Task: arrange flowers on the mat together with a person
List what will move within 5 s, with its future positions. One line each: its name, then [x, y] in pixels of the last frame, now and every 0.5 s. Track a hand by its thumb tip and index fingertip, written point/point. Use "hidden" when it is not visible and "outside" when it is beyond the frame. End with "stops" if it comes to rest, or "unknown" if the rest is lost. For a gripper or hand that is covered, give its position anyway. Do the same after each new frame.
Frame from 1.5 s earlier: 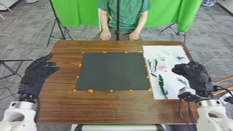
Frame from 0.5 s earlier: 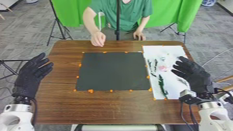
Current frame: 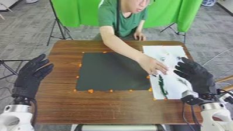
bright green leafy stem: [162, 86] [139, 84] [116, 82] [92, 80] stops
right robot hand: [174, 71]/[175, 67] [173, 72]/[174, 68] [172, 73]/[173, 69] [171, 74]/[172, 70] [170, 73]/[170, 70] [172, 71]/[172, 68] [201, 78]/[194, 69] [196, 82]/[205, 76] [189, 87]/[204, 82] [188, 89]/[199, 85] [187, 84]/[191, 88]
human hand on the left: [163, 71]/[168, 70] [140, 72]/[142, 73] [117, 73]/[115, 75] [94, 75]/[89, 78] [97, 68]/[92, 70] [112, 44]/[110, 46] [116, 38]/[115, 41] stops
human hand on the right: [135, 38]/[140, 40] [138, 39]/[142, 40] [140, 39]/[145, 41] [142, 39]/[147, 41] [142, 39]/[146, 41] [129, 39]/[131, 41] [123, 40]/[125, 41] stops

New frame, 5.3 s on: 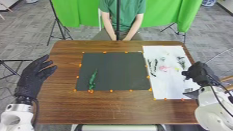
three-branched green sprig: [186, 69] [137, 68] [123, 73] [115, 76] [112, 78] [110, 80] stops
left robot hand: [55, 70]/[57, 67] [55, 71]/[57, 68] [57, 72]/[58, 69] [58, 72]/[59, 69] [59, 72]/[61, 69] [59, 72]/[61, 69] [56, 73]/[58, 69] [54, 74]/[56, 71] stops
right robot hand: [182, 73]/[186, 78] [134, 72]/[138, 75] [121, 74]/[125, 79] [113, 75]/[117, 82] [111, 76]/[113, 85] [112, 76]/[114, 84] [130, 70]/[128, 68] [159, 65]/[157, 59] [184, 67]/[185, 63] [179, 74]/[180, 70] [177, 73]/[178, 70]
human hand on the left: [116, 38]/[115, 41] [116, 38]/[115, 41] [116, 38]/[115, 41] [116, 38]/[115, 41] [116, 38]/[115, 41] [116, 38]/[115, 41] [116, 38]/[114, 41] [111, 37]/[109, 40] [112, 40]/[112, 43] [134, 52]/[135, 54] [153, 65]/[151, 69]
human hand on the right: [123, 40]/[124, 41] [123, 40]/[124, 41] [123, 40]/[124, 41] [123, 40]/[124, 41] [123, 40]/[124, 41] [123, 39]/[125, 41] [125, 38]/[126, 41] [129, 35]/[130, 38] [136, 33]/[137, 37] [141, 37]/[143, 40] outside

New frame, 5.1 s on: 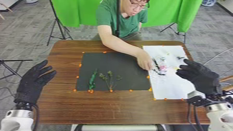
dark green forked sprig: [156, 67] [134, 72] [129, 78] [129, 78] [129, 79] [129, 79] [129, 79] [129, 79] [129, 79] [129, 79] hidden
pink flower: [165, 68] [165, 68] [165, 68] [165, 68] [165, 68] [165, 68] [165, 68] [165, 68] [159, 65] [142, 65] [109, 71]
left robot hand: [54, 75]/[56, 72] [55, 76]/[57, 73] [56, 76]/[58, 72] [55, 76]/[57, 73] [55, 76]/[57, 73] [54, 76]/[56, 73] [53, 76]/[55, 72] [53, 76]/[55, 72] [47, 75]/[49, 71] [44, 74]/[46, 70] [46, 73]/[49, 69]
right robot hand: [176, 73]/[177, 70] [174, 74]/[175, 71] [173, 73]/[174, 70] [173, 74]/[174, 71] [170, 71]/[171, 66] [164, 65]/[164, 56] [165, 68]/[164, 58] [166, 71]/[166, 61] [161, 69]/[161, 61] [145, 68]/[143, 62] [110, 71]/[107, 66]
human hand on the left: [152, 65]/[150, 70] [132, 68]/[131, 71] [127, 75]/[125, 78] [103, 44]/[100, 47] [98, 29]/[94, 33] [116, 38]/[115, 41] stops
human hand on the right: outside outside outside outside [136, 39]/[138, 41] [120, 39]/[121, 41] stops

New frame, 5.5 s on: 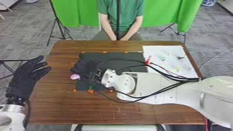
pink flower: [76, 76] [81, 73] [84, 72] [85, 75] stops
yellow flower: [177, 69] [177, 69] [177, 69] [177, 69] [177, 69] hidden [177, 69] [177, 69] [140, 67] [103, 66] [96, 66]
left robot hand: [49, 71]/[51, 68] [49, 71]/[52, 68] [50, 71]/[52, 68] [50, 72]/[52, 69] [50, 75]/[52, 71] [51, 75]/[53, 72] [52, 76]/[54, 73] stops
right robot hand: [76, 74]/[71, 70] [80, 71]/[76, 67] [82, 71]/[78, 65] [84, 72]/[80, 67] [106, 71]/[103, 65] [153, 69]/[153, 62] [185, 77]/[184, 75] [182, 78]/[181, 75] [180, 77]/[180, 74] [179, 76]/[179, 74] [178, 76]/[178, 74]
human hand on the left: [116, 38]/[115, 41] [116, 38]/[115, 41] [116, 38]/[115, 41] [116, 38]/[115, 41] [109, 37]/[108, 39] [90, 27]/[87, 32] [161, 64]/[165, 59] [175, 70]/[178, 67] [139, 67]/[140, 67] [103, 64]/[101, 66] [102, 46]/[99, 49]
human hand on the right: [121, 39]/[122, 41] [121, 39]/[122, 41] [121, 39]/[122, 41] [120, 39]/[122, 41] [127, 38]/[129, 40] [146, 39]/[149, 41] outside outside outside outside outside

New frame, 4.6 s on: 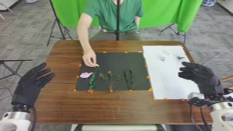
right robot hand: [178, 76]/[178, 74] [178, 76]/[178, 74] [178, 74]/[178, 69] [192, 66]/[193, 56] [193, 72]/[191, 60] [189, 76]/[188, 67] [188, 74]/[188, 67] [186, 72]/[186, 67] [182, 71]/[181, 65] [177, 69]/[176, 64] [151, 66]/[148, 61]
human hand on the left: [95, 64]/[94, 66] [103, 42]/[101, 45] [114, 37]/[112, 40] [116, 39]/[115, 41] stops
human hand on the right: outside [143, 38]/[145, 41] [126, 39]/[128, 41] [122, 40]/[123, 41] stops

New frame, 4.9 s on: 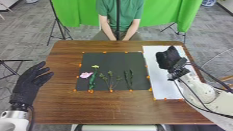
white flower: hidden [112, 65] [100, 69] [102, 70] [103, 71] [104, 73] [104, 74] [104, 73] [105, 73] [106, 75] [106, 75]
right robot hand: [160, 66]/[157, 60] [115, 67]/[111, 62] [101, 70]/[95, 64] [103, 71]/[98, 66] [104, 72]/[99, 67] [106, 73]/[99, 66] [107, 72]/[100, 63] [107, 71]/[100, 62] [108, 71]/[100, 63] [109, 68]/[102, 59] [120, 65]/[113, 57]

